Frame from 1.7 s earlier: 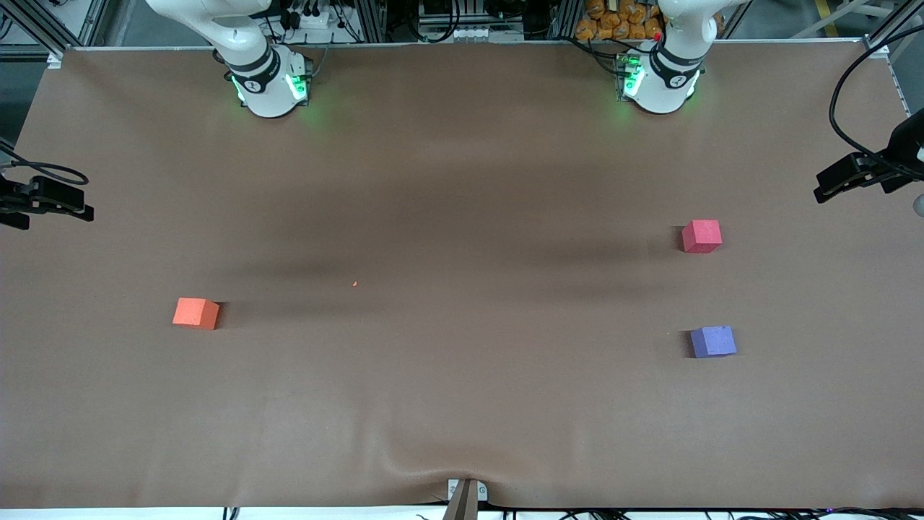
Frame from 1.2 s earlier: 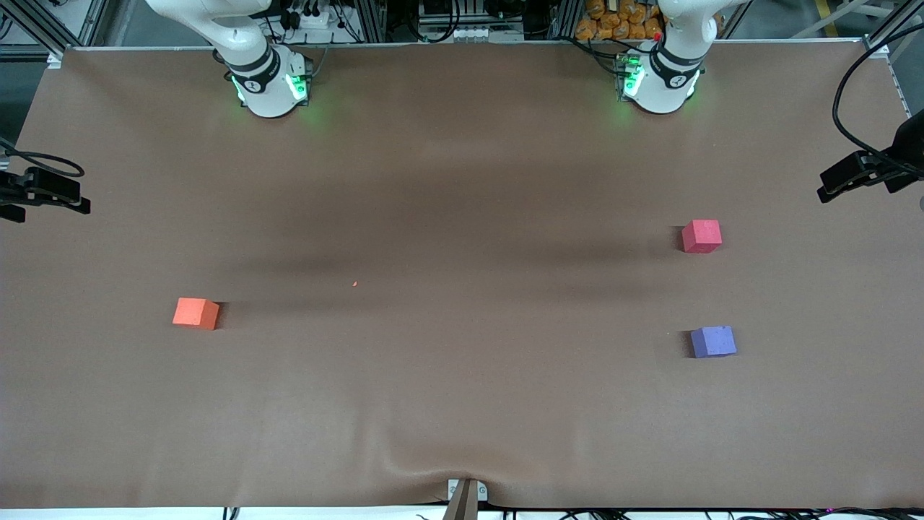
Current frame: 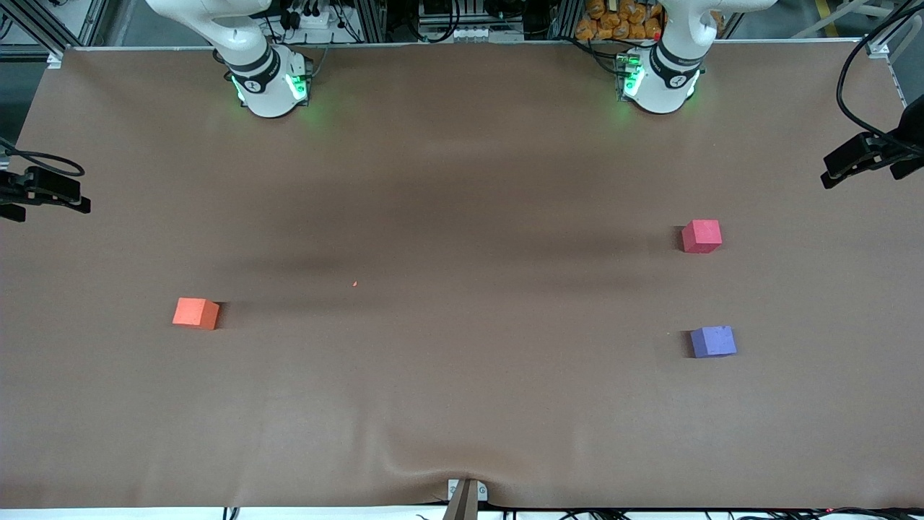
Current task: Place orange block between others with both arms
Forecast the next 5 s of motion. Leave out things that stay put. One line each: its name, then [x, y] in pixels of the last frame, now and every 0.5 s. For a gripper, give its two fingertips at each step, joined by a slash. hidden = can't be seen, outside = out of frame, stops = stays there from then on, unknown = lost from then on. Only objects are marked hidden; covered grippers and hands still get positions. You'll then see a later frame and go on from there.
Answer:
orange block: [196, 313] [196, 313] [196, 313] [196, 313] [196, 313] [196, 313] [196, 313] [196, 313] [197, 315] [206, 324] [238, 321]
robot's left gripper: [827, 184]/[890, 174] [840, 181]/[904, 172] [843, 195]/[905, 185] [840, 197]/[903, 188] [842, 197]/[904, 187] [841, 195]/[903, 186] [841, 195]/[902, 186] [816, 201]/[876, 195] [788, 210]/[846, 206] [771, 212]/[828, 208] [769, 212]/[825, 208]
robot's right gripper: [28, 215]/[88, 207] [29, 215]/[88, 207] [37, 224]/[95, 217] [85, 279]/[136, 273] [135, 305]/[177, 302] [156, 315]/[195, 313] [165, 321]/[203, 319] [168, 320]/[205, 318] [176, 315]/[206, 314] [183, 325]/[207, 323] [220, 328]/[243, 324]

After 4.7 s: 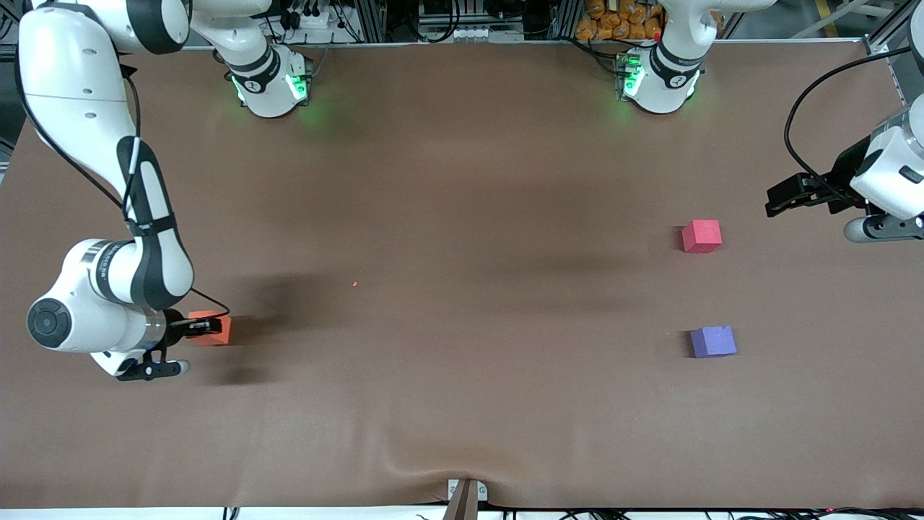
orange block: [209, 328] [257, 316] [338, 285] [413, 258] [464, 247] [500, 243] [525, 249] stops
robot's left gripper: [770, 212]/[828, 208] [766, 214]/[823, 210] [755, 216]/[812, 213] [733, 229]/[787, 227] [697, 256]/[747, 257] [649, 255]/[697, 252] [638, 259]/[685, 255] [609, 246]/[655, 244] [562, 249]/[600, 231] [528, 270]/[551, 240] [518, 258]/[538, 228]
robot's right gripper: [195, 331]/[218, 328] [244, 320]/[268, 316] [318, 291]/[342, 291] [408, 254]/[431, 256] [454, 248]/[477, 252] [495, 238]/[518, 243] [510, 239]/[540, 244] [495, 250]/[528, 257] [413, 257]/[450, 263] [338, 264]/[377, 274] [286, 276]/[322, 291]

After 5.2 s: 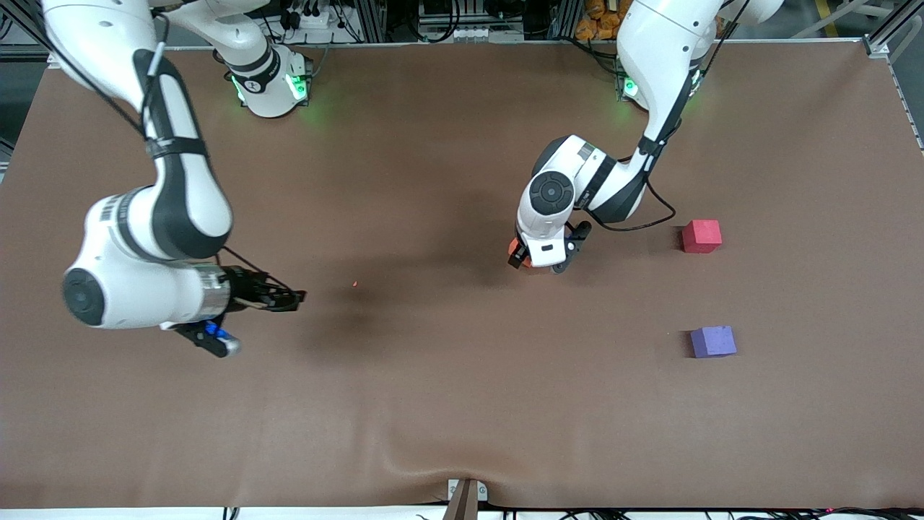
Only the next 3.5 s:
orange block: [527, 250] [589, 263] [650, 275] [677, 282] [690, 286] [704, 290] stops
robot's left gripper: [519, 257]/[539, 227] [533, 267]/[546, 249] [642, 290]/[659, 276] [711, 281]/[731, 274] [706, 287]/[726, 281] [702, 292]/[724, 289] [696, 292]/[717, 290] [695, 299]/[735, 294]
robot's right gripper: [269, 277]/[304, 295] [205, 281]/[241, 293] [152, 290]/[193, 293] [103, 296]/[150, 293] [72, 273]/[126, 266] [52, 221]/[111, 220] [51, 234]/[109, 233] [50, 244]/[107, 243]

